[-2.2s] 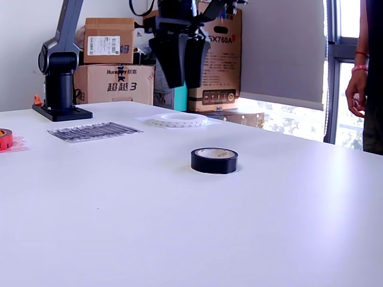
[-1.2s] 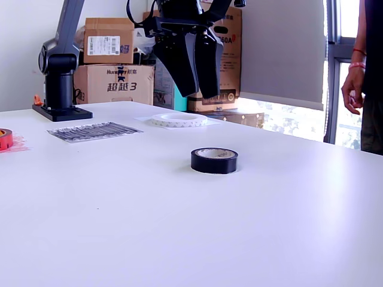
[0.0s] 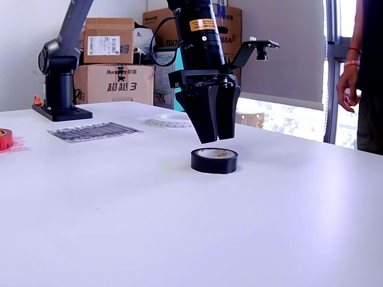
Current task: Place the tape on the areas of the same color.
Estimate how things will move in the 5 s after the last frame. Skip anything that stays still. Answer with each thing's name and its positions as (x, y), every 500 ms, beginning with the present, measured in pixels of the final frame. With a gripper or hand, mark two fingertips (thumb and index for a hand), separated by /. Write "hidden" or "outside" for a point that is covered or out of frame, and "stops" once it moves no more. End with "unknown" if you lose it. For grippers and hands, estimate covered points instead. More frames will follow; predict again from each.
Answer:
black tape roll: (214, 161) (212, 162) (219, 161) (224, 161) (224, 161) (224, 160) (223, 159) (216, 128) (188, 83) (144, 84) (114, 95)
black robot gripper: (209, 142)/(226, 138) (199, 151)/(218, 148) (213, 142)/(230, 139) (225, 140)/(241, 137) (229, 149)/(244, 145) (228, 157)/(241, 152) (231, 161)/(240, 157) (222, 130)/(230, 127) (193, 86)/(200, 83) (147, 86)/(154, 84) (116, 98)/(123, 96)
human hand: (353, 105)/(354, 112) (350, 105)/(351, 112) (350, 105)/(351, 112) (350, 105)/(351, 112) (351, 105)/(352, 112) (352, 105)/(353, 112) (352, 103)/(353, 111) (364, 106)/(364, 114) (381, 114)/(381, 123) (381, 117)/(382, 125) (380, 119)/(382, 128)

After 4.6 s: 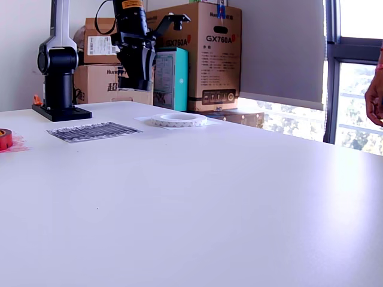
black tape roll: (135, 84) (109, 98) (88, 112) (88, 128) stops
black robot gripper: (138, 86)/(145, 84) (111, 101)/(117, 99) (90, 115)/(98, 114) (88, 117)/(99, 118) (98, 91)/(111, 94) outside outside outside outside outside (95, 55)/(105, 38)

